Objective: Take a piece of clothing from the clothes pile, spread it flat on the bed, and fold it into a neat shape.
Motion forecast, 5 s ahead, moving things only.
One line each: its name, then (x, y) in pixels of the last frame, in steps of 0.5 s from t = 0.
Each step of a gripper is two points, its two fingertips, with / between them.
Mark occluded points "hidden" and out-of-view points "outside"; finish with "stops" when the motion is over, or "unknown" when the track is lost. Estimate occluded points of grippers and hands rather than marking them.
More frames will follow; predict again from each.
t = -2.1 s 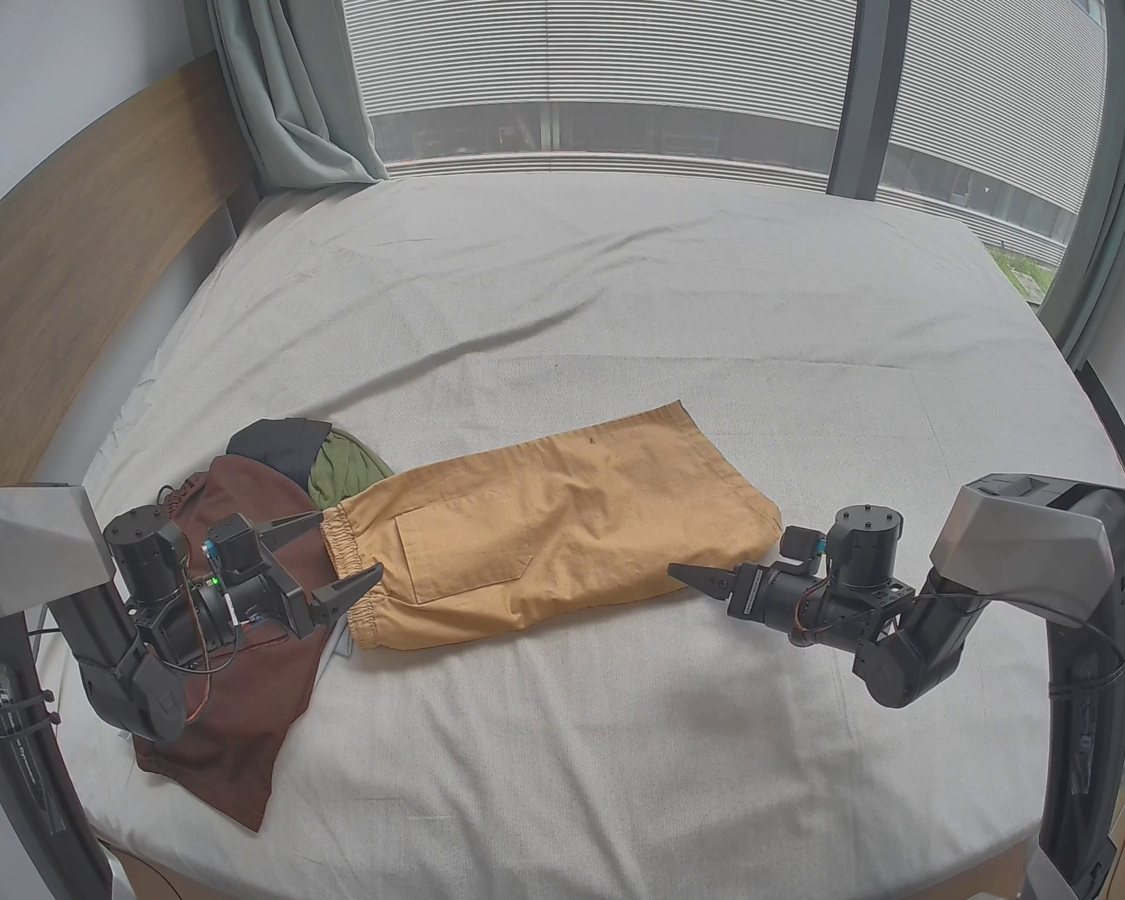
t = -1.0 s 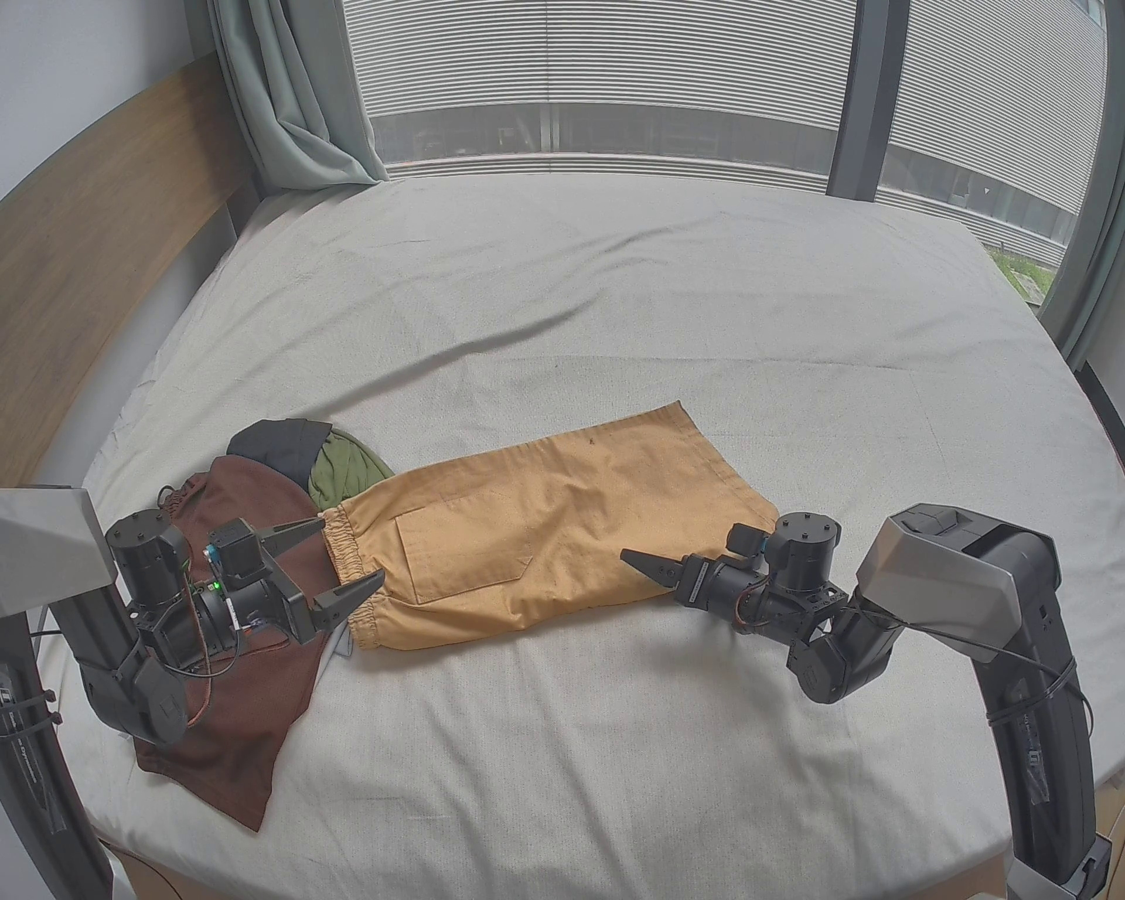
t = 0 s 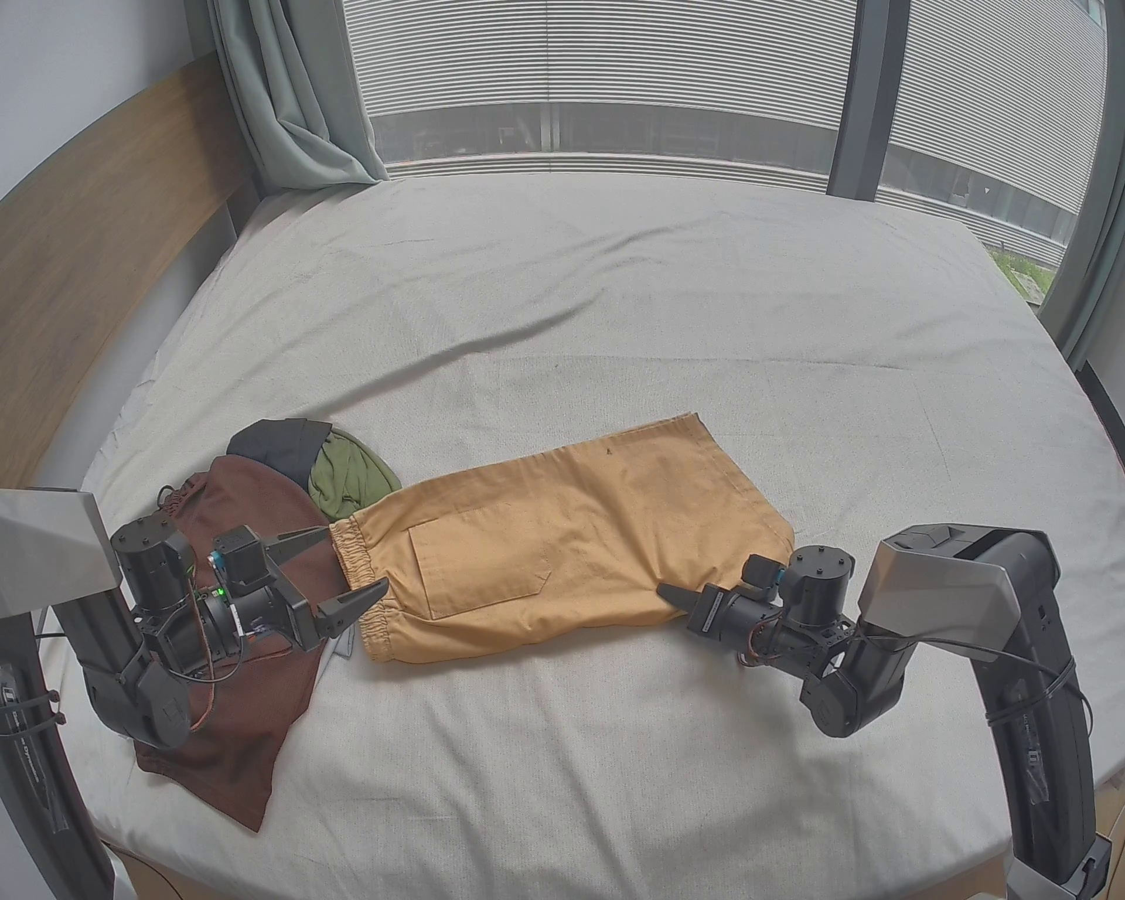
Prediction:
tan shorts: (573, 547) (592, 570) (611, 594) (622, 608) stops
robot's left gripper: (330, 534)/(385, 584) (332, 539)/(388, 589) (349, 549)/(404, 598) (363, 536)/(415, 579) (362, 539)/(409, 582) (365, 541)/(413, 590) (365, 554)/(413, 598) (364, 588)/(410, 599) (374, 624)/(419, 625) (386, 639)/(431, 633) (406, 643)/(448, 627)
robot's right gripper: (663, 585)/(666, 586) (693, 628)/(696, 629) (714, 667)/(718, 667) (689, 708)/(742, 707) (665, 723)/(715, 701) (692, 591)/(741, 570) (755, 528)/(798, 514) (755, 529)/(799, 515) (750, 539)/(794, 525) (746, 544)/(791, 530) (742, 550)/(787, 536)

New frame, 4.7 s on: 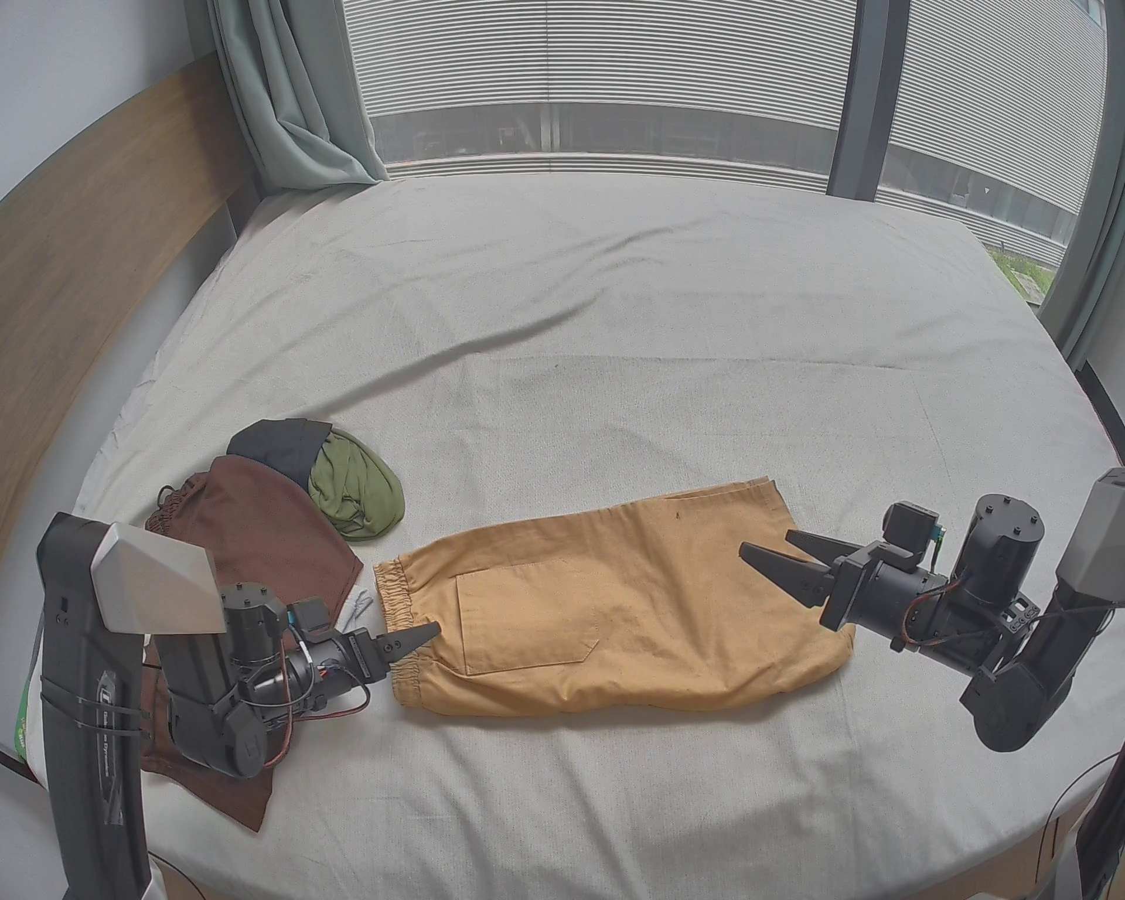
tan shorts: (622, 608) (622, 608) (622, 608) (618, 605) (598, 598) (573, 594) (547, 590) (517, 589) (504, 592) (519, 599) (551, 606)
robot's left gripper: (396, 644)/(439, 632) (408, 640)/(451, 624) (416, 637)/(446, 624) (426, 614)/(431, 611) (419, 595)/(424, 591) (378, 567)/(382, 563) (356, 549)/(359, 545) (326, 537)/(327, 533) (297, 536)/(297, 531) (348, 533)/(350, 529) (439, 549)/(443, 546)
robot's right gripper: (744, 546)/(789, 532) (741, 552)/(786, 537) (740, 552)/(786, 538) (745, 550)/(790, 537) (745, 564)/(791, 552) (742, 568)/(788, 556) (744, 581)/(789, 568) (744, 578)/(790, 565) (742, 578)/(788, 565) (735, 583)/(782, 568) (734, 584)/(780, 569)

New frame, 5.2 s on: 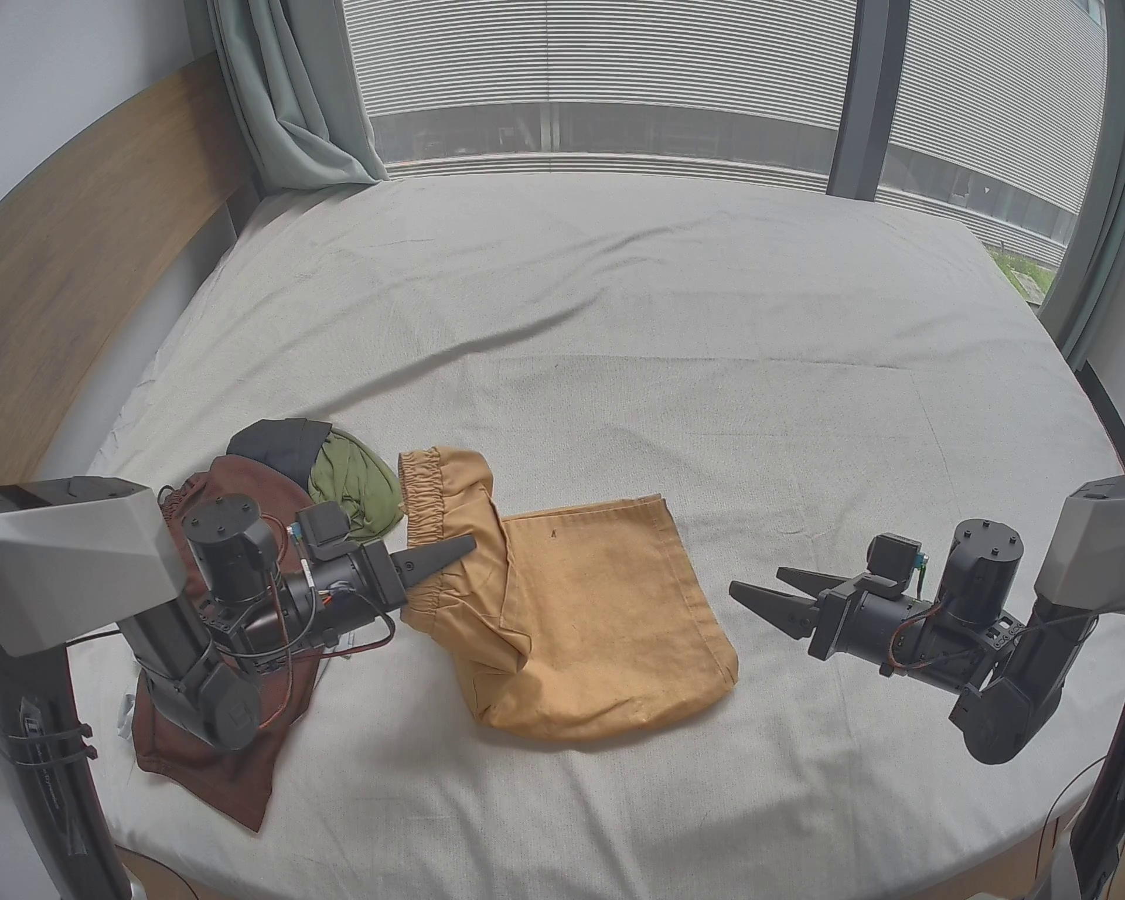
tan shorts: (566, 608) (583, 608) (598, 610) (605, 618) stops
robot's left gripper: (468, 546)/(473, 544) (531, 547)/(536, 545) (580, 569)/(585, 566) (600, 598)/(606, 595) (585, 598)/(626, 580) (537, 587)/(581, 575) (446, 561)/(498, 582) (344, 568)/(391, 614) (331, 570)/(375, 635) (331, 574)/(375, 638) (335, 581)/(378, 647)
robot's right gripper: (734, 584)/(780, 569) (734, 584)/(780, 569) (734, 584)/(780, 569) (733, 581)/(779, 566) (731, 583)/(777, 569) (726, 592)/(773, 577) (721, 599)/(768, 583) (714, 613)/(762, 596) (705, 640)/(753, 626) (698, 637)/(745, 640) (678, 650)/(722, 661)

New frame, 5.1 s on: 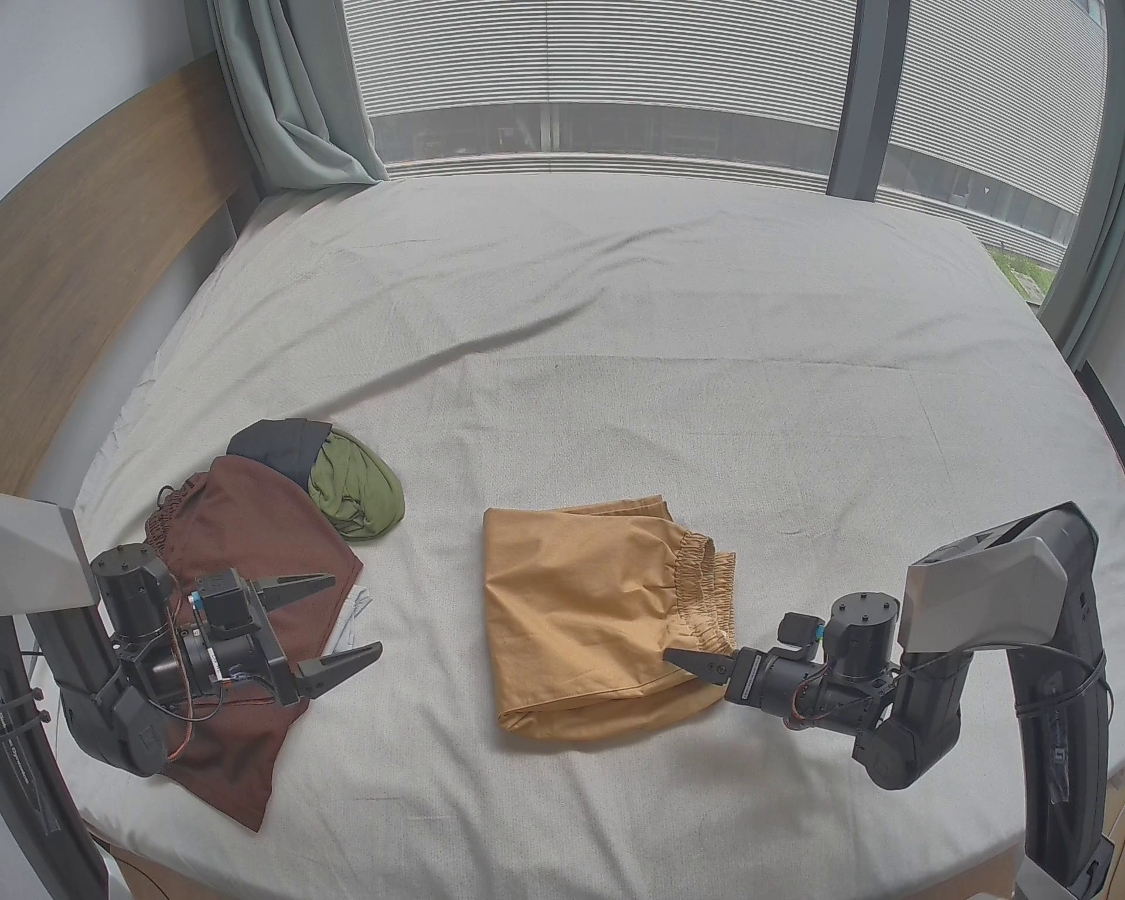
tan shorts: (608, 621) (608, 621) (604, 615) (603, 613) (601, 612) (599, 608) (608, 591) (612, 541) (616, 491) (619, 450) (617, 443)
robot's right gripper: (668, 652)/(712, 664) (644, 642)/(689, 658) (661, 655)/(666, 657) (660, 646)/(665, 648) (661, 637)/(665, 638) (657, 615)/(662, 617) (653, 569)/(658, 571) (648, 512)/(652, 513) (656, 447)/(659, 449) (659, 386)/(662, 389) (656, 383)/(658, 386)

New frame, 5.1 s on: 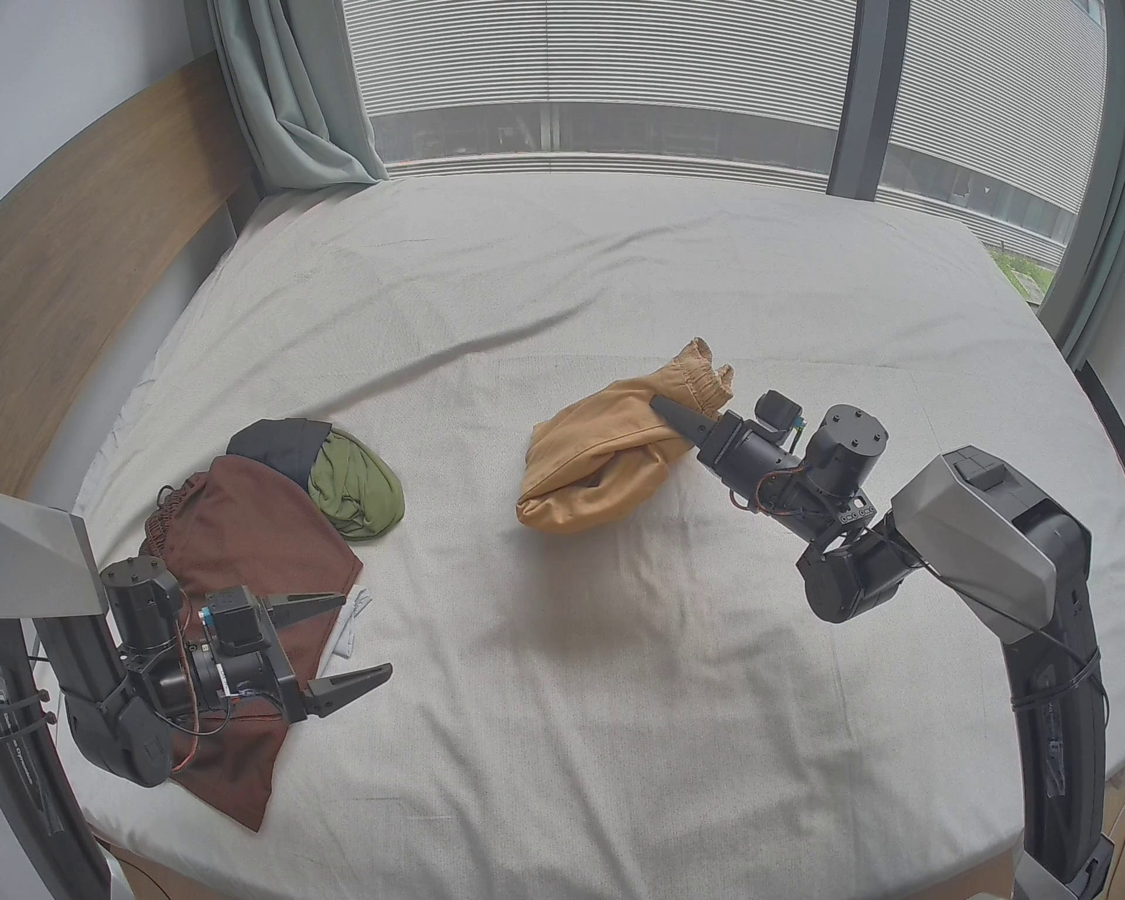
tan shorts: (617, 441) (614, 429) (609, 380) (608, 438) (613, 472) (622, 481) (628, 485) stops
robot's right gripper: (655, 398)/(658, 401) (653, 388)/(656, 391) (647, 331)/(649, 334) (649, 406)/(651, 408) (655, 477)/(657, 479) (654, 482)/(673, 497) (666, 553)/(700, 565) (632, 533)/(666, 541) (637, 433)/(668, 450) (643, 476)/(674, 489) (650, 478)/(683, 492)

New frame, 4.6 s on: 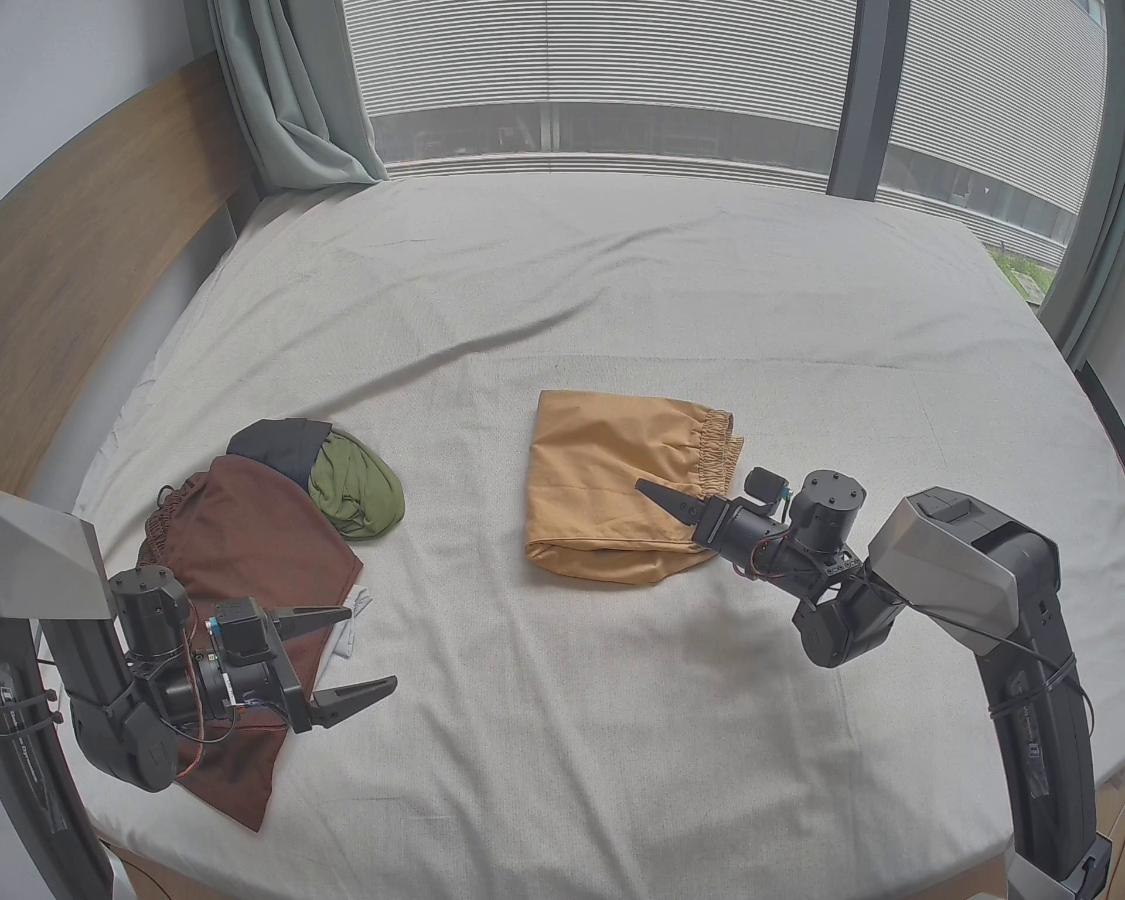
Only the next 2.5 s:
robot's left gripper: (352, 616)/(394, 682) (351, 612)/(394, 683) (390, 645)/(428, 741) (455, 730)/(472, 883) (409, 770)/outside (301, 725)/outside
robot's right gripper: (642, 482)/(674, 495) (654, 471)/(687, 484) (752, 489)/(802, 467) (890, 510)/(939, 468) (1003, 529)/(1044, 471) (1057, 654)/(1095, 573)

